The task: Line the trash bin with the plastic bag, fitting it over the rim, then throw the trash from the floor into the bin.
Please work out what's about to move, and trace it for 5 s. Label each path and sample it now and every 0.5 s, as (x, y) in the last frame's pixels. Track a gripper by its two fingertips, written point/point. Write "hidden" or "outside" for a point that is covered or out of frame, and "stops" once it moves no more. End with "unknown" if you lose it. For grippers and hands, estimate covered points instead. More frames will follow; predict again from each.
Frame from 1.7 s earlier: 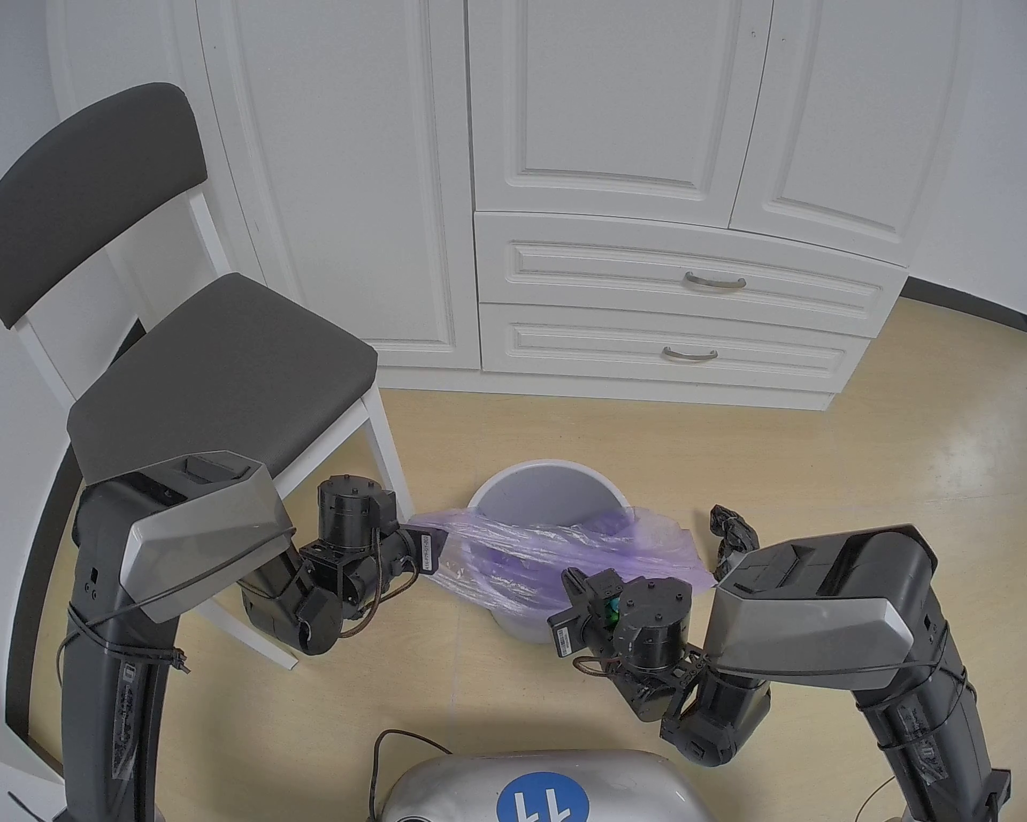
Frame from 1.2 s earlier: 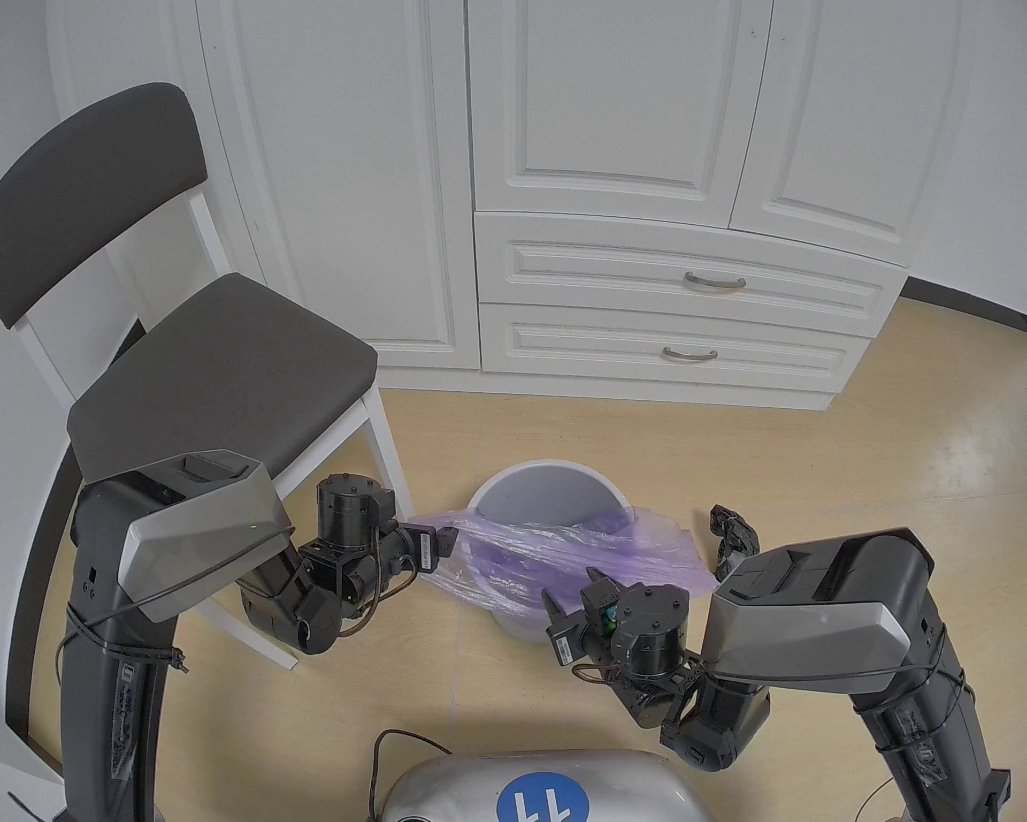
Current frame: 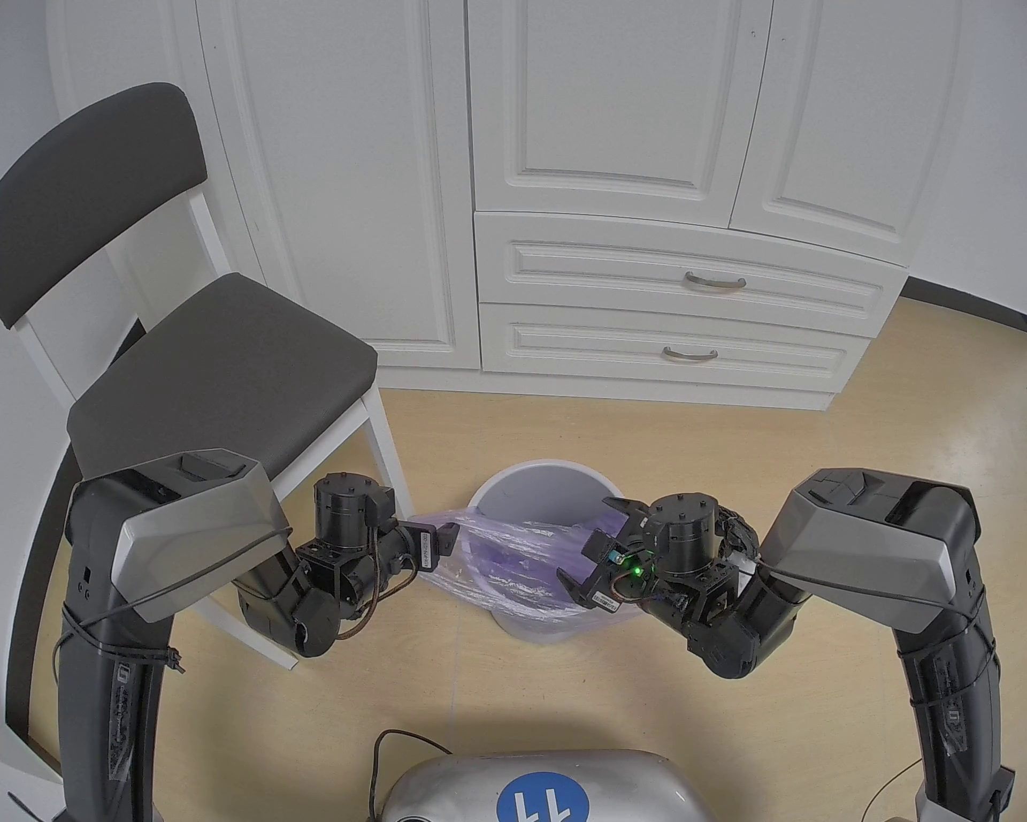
purple plastic bag: (552, 565) (553, 552) (554, 538) (555, 525) (555, 527) (553, 519) (551, 514) (553, 521) (554, 528) stops
robot's left gripper: (384, 513)/(454, 522) (384, 512)/(454, 521) (384, 512)/(453, 520) (384, 513)/(453, 525) (385, 517)/(455, 537) (393, 522)/(464, 546) (400, 526)/(470, 551) (399, 505)/(471, 520) (409, 500)/(477, 501) (415, 513)/(481, 509) (412, 512)/(476, 506)
robot's right gripper: (563, 572)/(606, 506) (564, 590)/(605, 525) (586, 536)/(589, 533) (572, 434)/(575, 432) (560, 449)/(563, 448) (546, 418)/(581, 401) (528, 407)/(599, 379) (531, 504)/(605, 483) (604, 501)/(677, 491) (628, 491)/(693, 494) (622, 490)/(682, 502)

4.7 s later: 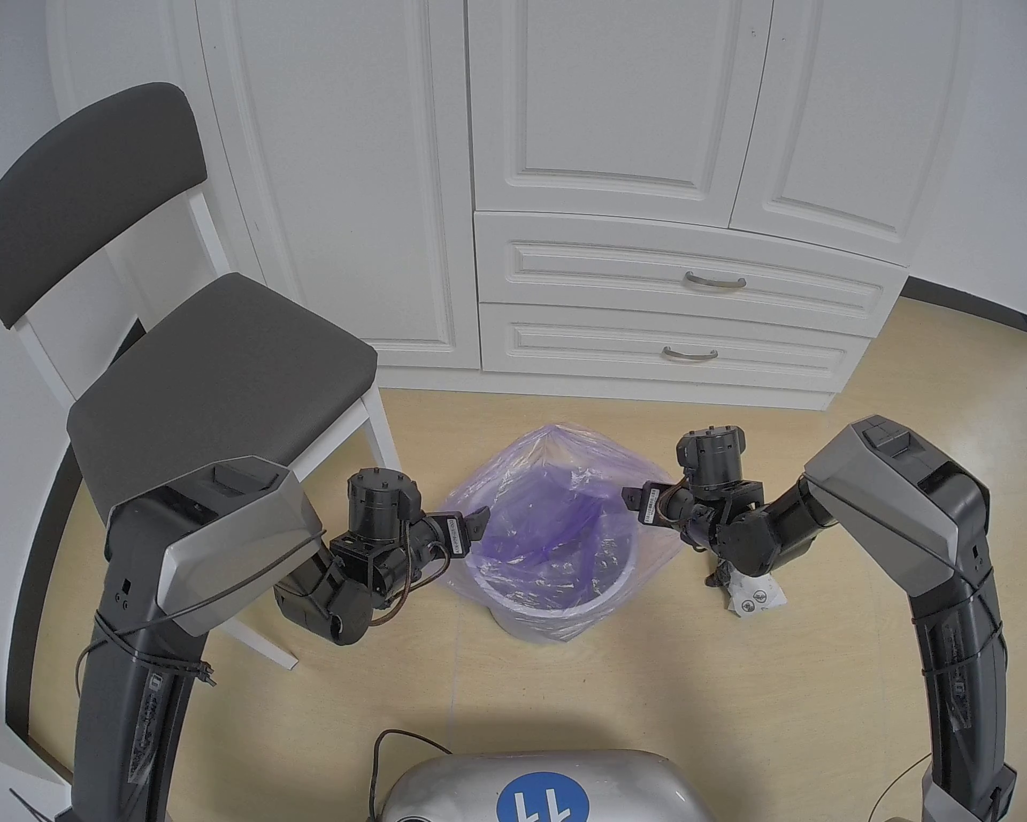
purple plastic bag: (555, 531) (554, 531) (553, 530) (552, 530) (550, 540) (547, 549) (544, 552) stops
robot's left gripper: (417, 513)/(483, 510) (407, 506)/(471, 496) (400, 492)/(462, 477) (401, 487)/(461, 470) (396, 498)/(455, 482) (387, 524)/(446, 510) (379, 530)/(439, 518) (373, 528)/(433, 523) (382, 537)/(442, 536) (365, 543)/(426, 540) (352, 552)/(419, 550)
robot's right gripper: (627, 493)/(690, 501) (620, 483)/(678, 499) (622, 453)/(676, 477) (619, 455)/(671, 479) (626, 473)/(676, 497) (631, 496)/(682, 518) (630, 506)/(681, 527) (628, 510)/(679, 530) (620, 531)/(674, 545) (630, 509)/(685, 524) (657, 468)/(720, 478)

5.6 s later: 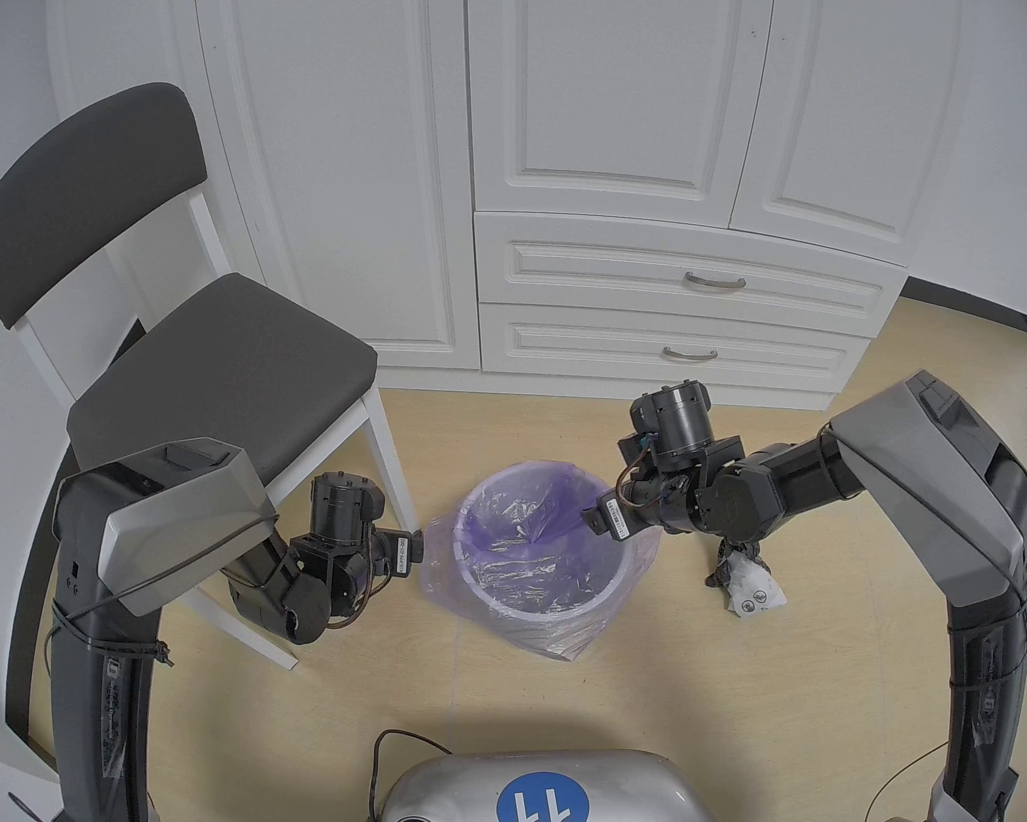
robot's left gripper: (345, 525)/(416, 534) (342, 510)/(415, 521) (342, 509)/(414, 520) (341, 512)/(413, 524) (340, 513)/(412, 525) (341, 511)/(412, 522) (341, 508)/(412, 520) stops
robot's right gripper: (589, 513)/(655, 477) (548, 535)/(608, 484) (509, 578)/(557, 523) (525, 583)/(573, 536) (528, 598)/(568, 556) (550, 580)/(552, 577) (555, 622)/(557, 619) (547, 661)/(549, 658) (547, 664)/(548, 661) (567, 645)/(569, 642) (616, 621)/(618, 618)

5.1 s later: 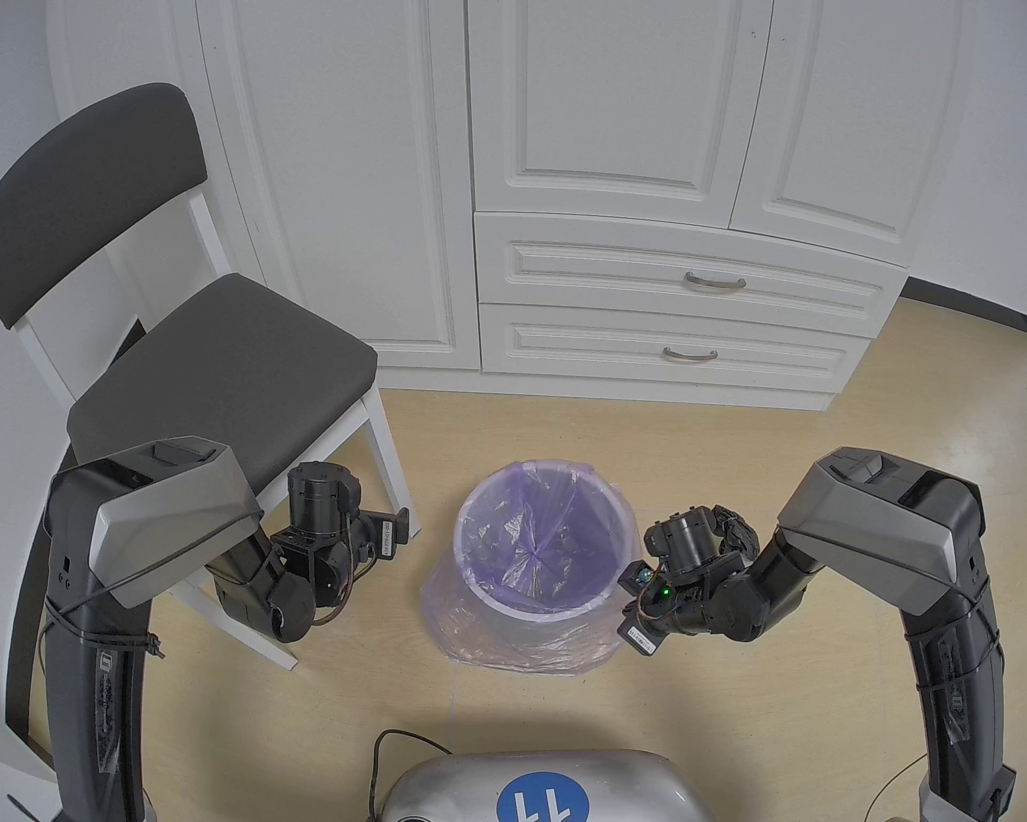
purple plastic bag: (534, 570) (554, 568) (555, 563) (555, 564) (554, 565) (553, 564) (547, 561) stops
robot's left gripper: (332, 502)/(403, 511) (328, 501)/(398, 510) (327, 501)/(397, 510) (329, 508)/(399, 517) (336, 521)/(409, 533) (316, 511)/(389, 520) (308, 503)/(382, 512) (307, 510)/(380, 519) (312, 517)/(386, 525) (327, 527)/(407, 539) (271, 444)/(372, 470)
robot's right gripper: (628, 612)/(630, 610) (669, 571)/(672, 568) (654, 576)/(693, 541) (646, 583)/(698, 541) (678, 551)/(733, 520) (654, 577)/(706, 547) (623, 539)/(675, 515) (611, 568)/(662, 550) (635, 586)/(687, 566) (708, 543)/(768, 515) (792, 476)/(861, 442)

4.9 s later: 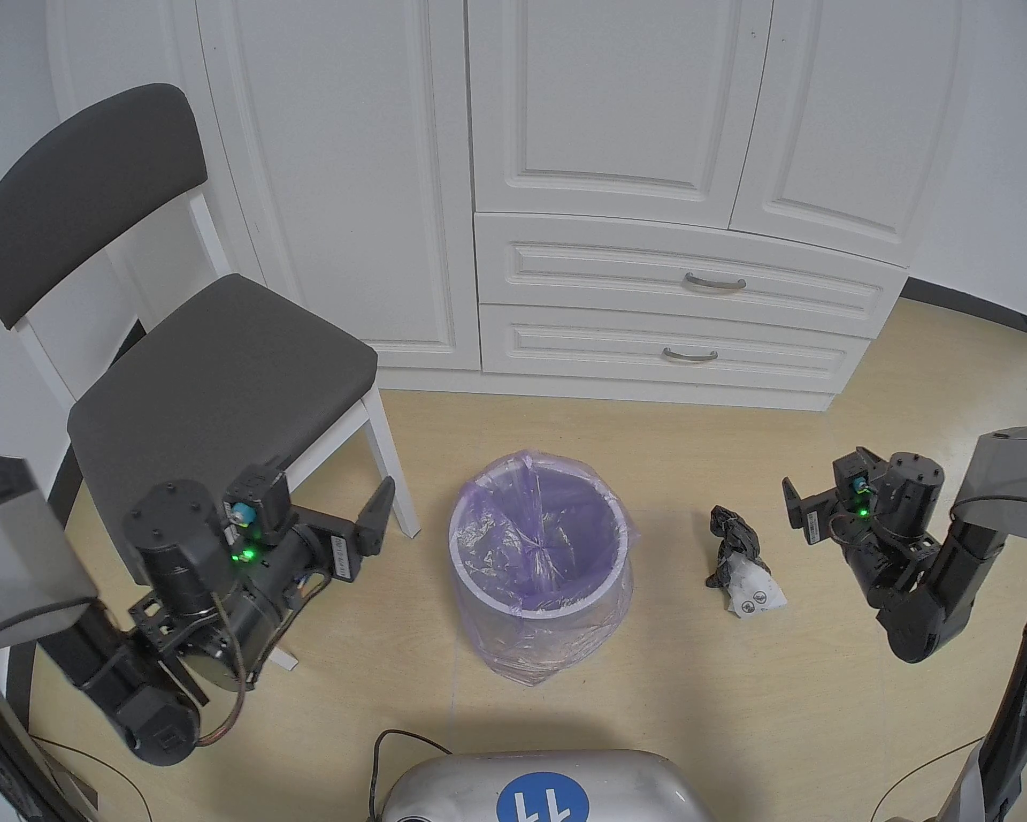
robot's left gripper: (287, 459)/(386, 483) (236, 399)/(349, 434) (214, 427)/(328, 485) (176, 449)/(282, 494) (95, 368)/(206, 438) (17, 371)/(119, 426) (2, 377)/(100, 426) (96, 427)/(201, 494) (280, 458)/(383, 524) (392, 471)/(476, 517) (417, 479)/(487, 523)
robot's right gripper: (788, 482)/(856, 452) (849, 418)/(926, 378) (854, 451)/(934, 399) (856, 491)/(928, 459) (821, 471)/(897, 457) (701, 517)/(788, 498) (643, 568)/(733, 543) (670, 572)/(760, 540) (719, 556)/(806, 517) (639, 500)/(738, 477) (629, 507)/(727, 485)

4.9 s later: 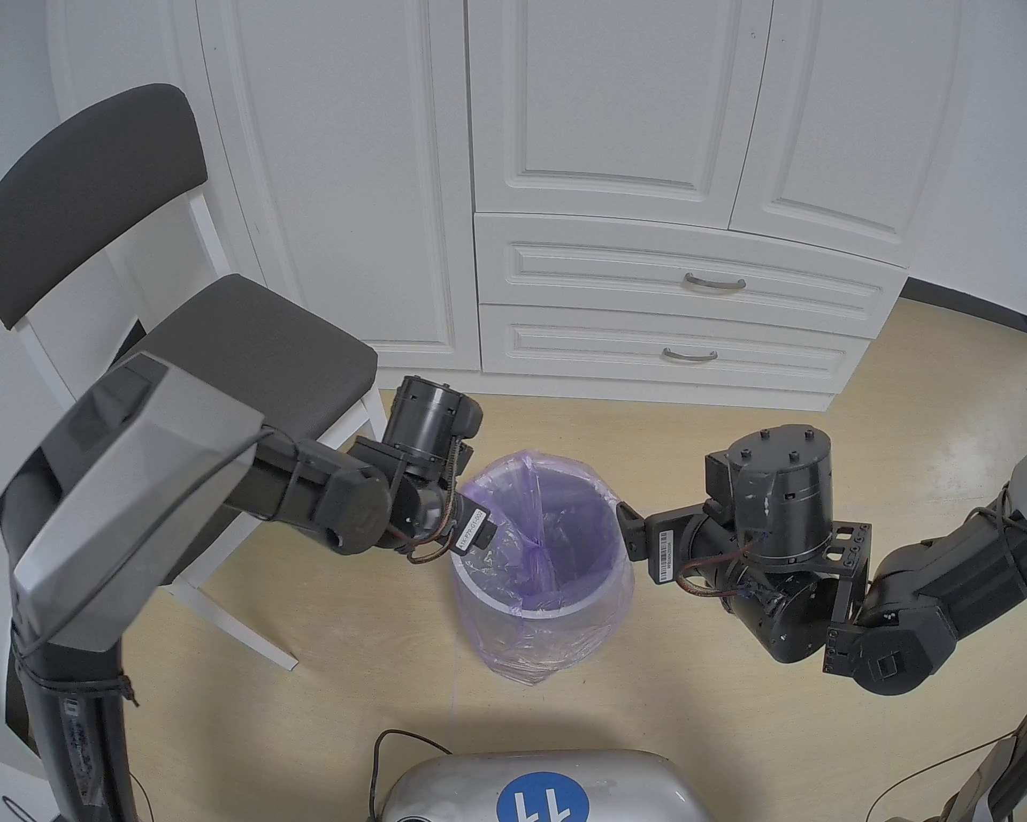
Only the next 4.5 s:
robot's left gripper: (411, 482)/(484, 525) (444, 493)/(503, 542) (437, 499)/(493, 545) (404, 487)/(466, 525) (458, 489)/(523, 527) (473, 479)/(522, 528) (429, 470)/(480, 514) (425, 485)/(489, 510) (445, 514)/(514, 509) (426, 536)/(494, 532)
robot's right gripper: (626, 506)/(724, 484) (642, 513)/(739, 487) (634, 531)/(729, 502) (635, 538)/(730, 508) (636, 541)/(729, 510) (641, 537)/(734, 507) (643, 538)/(735, 508) (645, 538)/(737, 508) (651, 540)/(741, 509) (649, 547)/(738, 516)

